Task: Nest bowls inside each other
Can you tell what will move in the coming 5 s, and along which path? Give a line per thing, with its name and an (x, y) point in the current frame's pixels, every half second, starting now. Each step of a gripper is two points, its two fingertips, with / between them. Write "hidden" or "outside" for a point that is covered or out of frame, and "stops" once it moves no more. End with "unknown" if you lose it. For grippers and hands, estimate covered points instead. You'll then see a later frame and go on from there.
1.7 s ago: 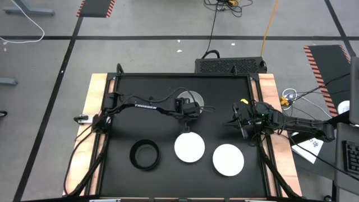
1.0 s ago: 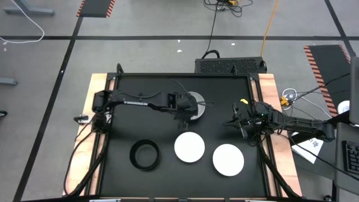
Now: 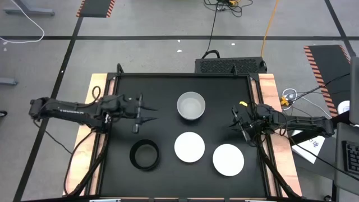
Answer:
left gripper: (158, 118)/(158, 110) (151, 116)/(151, 109) (147, 114)/(147, 109) stops
right gripper: (228, 126)/(231, 129) (228, 126)/(231, 129) (228, 126)/(232, 129) (228, 126)/(232, 129) (230, 129)/(233, 132) (233, 136)/(236, 138) (227, 132)/(231, 134) (231, 137)/(237, 140) (233, 148)/(242, 151) (234, 147)/(243, 153) (235, 145)/(242, 152)

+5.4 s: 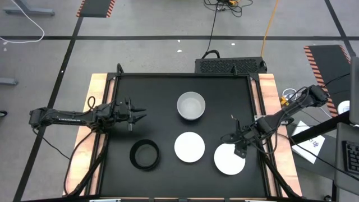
white bowl: (229, 159) (231, 158) (229, 160) (228, 163) (228, 155) (229, 143) (229, 133) (228, 129) (229, 128) (224, 123) (215, 111)
right gripper: (236, 145)/(241, 150) (236, 144)/(239, 147) (232, 146)/(235, 148) (230, 148)/(232, 149) (230, 140)/(232, 142) (231, 126)/(232, 128) (234, 118)/(234, 120) (234, 115)/(235, 116) (237, 113)/(238, 115) (232, 108)/(232, 110) (221, 97)/(222, 99)

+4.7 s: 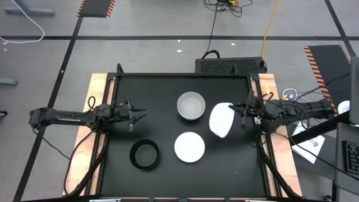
gray bowl: (191, 105) (191, 105) (191, 105) (191, 105) (191, 106) (191, 106) (196, 111) stops
white bowl: (222, 120) (211, 104) (201, 93) (195, 96) (194, 100) (194, 103) (197, 108) stops
right gripper: (228, 105)/(229, 107) (216, 91)/(217, 93) (205, 80)/(206, 82) (197, 83)/(199, 85) (198, 88)/(200, 89) (198, 90)/(200, 91) (199, 96)/(201, 97) (200, 95)/(203, 96) (201, 97)/(204, 97) (199, 96)/(203, 97) (200, 94)/(206, 96)

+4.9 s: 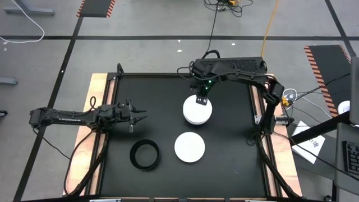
left gripper: (148, 116)/(148, 111) (148, 117)/(148, 111) (148, 116)/(148, 111) (147, 115)/(147, 110) (147, 114)/(147, 109) (148, 115)/(147, 110) (148, 118)/(147, 112) (148, 119)/(148, 113) (148, 122)/(148, 115) (136, 138)/(142, 129) (132, 147)/(141, 140)
right gripper: (198, 94)/(204, 96) (206, 92)/(213, 96) (214, 97)/(220, 100) (221, 106)/(227, 107) (225, 114)/(229, 113) (223, 117)/(227, 115) (222, 116)/(226, 115) (221, 118)/(225, 116) (221, 120)/(225, 118) stops

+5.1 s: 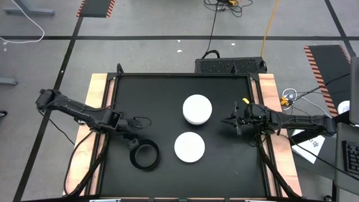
black bowl: (145, 155) (146, 153) (146, 152) (150, 148) (155, 140) (154, 136) (157, 132) (169, 121) (181, 111) (190, 104) (193, 104)
left gripper: (132, 148)/(141, 142) (134, 146)/(140, 142) (135, 144)/(139, 142) (141, 138)/(143, 136) (148, 127)/(149, 125) (148, 123)/(148, 121) (151, 119)/(152, 117) (164, 108)/(165, 106) (176, 98)/(178, 96) (186, 92)/(187, 91) (190, 94)/(192, 92)

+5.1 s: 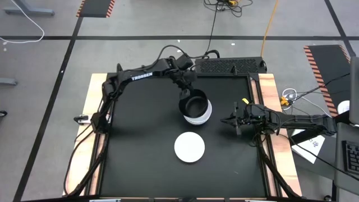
gray bowl: (197, 111) (194, 111) (186, 114) (183, 117) stops
white bowl: (197, 109) (194, 109) (186, 112) (183, 115) stops
black bowl: (194, 104) (191, 106) (185, 110) (183, 113) stops
left gripper: (190, 94)/(192, 93) (186, 96)/(189, 95) (181, 100)/(184, 99) (179, 103)/(184, 101) (181, 106)/(188, 101) (177, 106)/(183, 98) (161, 111)/(164, 103) (153, 113)/(152, 105) (149, 109)/(148, 102) (146, 109)/(144, 102) (146, 111)/(144, 104)

